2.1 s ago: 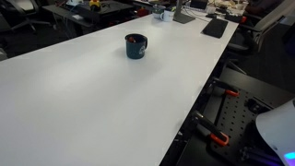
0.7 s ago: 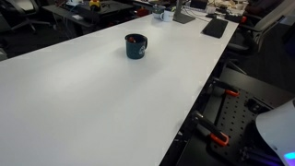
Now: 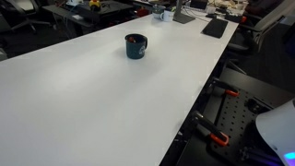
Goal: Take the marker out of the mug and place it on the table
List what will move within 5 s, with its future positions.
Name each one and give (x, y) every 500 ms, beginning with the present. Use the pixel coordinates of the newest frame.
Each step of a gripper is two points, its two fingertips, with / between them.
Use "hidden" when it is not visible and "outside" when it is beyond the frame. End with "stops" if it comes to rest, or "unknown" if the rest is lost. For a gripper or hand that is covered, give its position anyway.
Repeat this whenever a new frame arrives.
gripper: outside outside outside outside outside outside outside outside outside (146, 5)/(139, 2) (145, 10)/(139, 7)

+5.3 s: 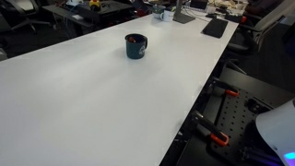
gripper: (146, 12)/(140, 9) (150, 22)/(145, 19) (150, 26)/(145, 23) (152, 24)/(147, 27) (150, 27)/(145, 34) (149, 28)/(146, 33) (142, 27)/(143, 29) (142, 27)/(143, 29) (140, 33)/(143, 33) (139, 39)/(144, 37) (140, 40)/(144, 38)

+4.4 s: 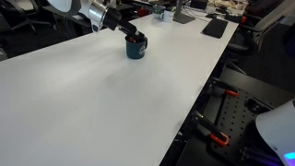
red marker: (135, 45) (136, 45) (136, 46) (136, 45) (136, 45) (135, 44) (134, 41) (133, 41) (134, 41) (137, 40) (140, 38)
gripper: (139, 39)/(143, 38) (139, 39)/(144, 38) (144, 40)/(146, 40) (143, 36)/(145, 37) (142, 34)/(143, 36) (137, 30)/(138, 36) (131, 26)/(130, 36) (130, 26)/(130, 36) (131, 26)/(130, 36) (134, 32)/(134, 36) (135, 33)/(135, 35)

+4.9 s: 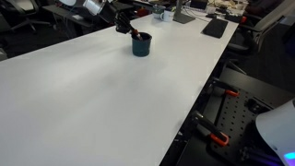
red marker: (140, 38) (140, 38) (139, 39) (139, 39) (141, 37) (141, 36) (140, 24) (138, 11) (133, 12) (124, 26) (130, 37)
gripper: (135, 33)/(135, 35) (139, 29)/(139, 36) (139, 27)/(138, 36) (136, 28)/(136, 37) (137, 32)/(138, 36) (138, 33)/(138, 35) (140, 27)/(140, 29) outside outside (118, 15)/(118, 17) (127, 30)/(128, 31)

